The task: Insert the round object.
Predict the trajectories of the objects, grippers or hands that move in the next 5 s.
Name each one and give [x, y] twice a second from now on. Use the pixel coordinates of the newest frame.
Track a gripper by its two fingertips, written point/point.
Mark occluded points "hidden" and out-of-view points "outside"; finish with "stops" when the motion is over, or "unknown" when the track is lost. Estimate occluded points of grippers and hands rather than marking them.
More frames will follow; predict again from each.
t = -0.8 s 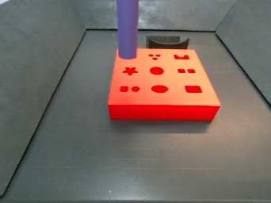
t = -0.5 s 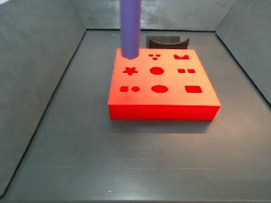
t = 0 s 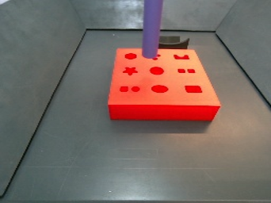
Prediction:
purple cylindrical peg: [152, 23] [156, 28] [160, 32] [162, 36] stops
gripper: outside outside [176, 2]/[157, 3] [174, 8]/[156, 9] [173, 9]/[155, 10] [172, 8]/[154, 9] [174, 6]/[156, 7] [172, 6]/[154, 7] [172, 6]/[153, 7] [172, 6]/[155, 7] [175, 8]/[157, 10]

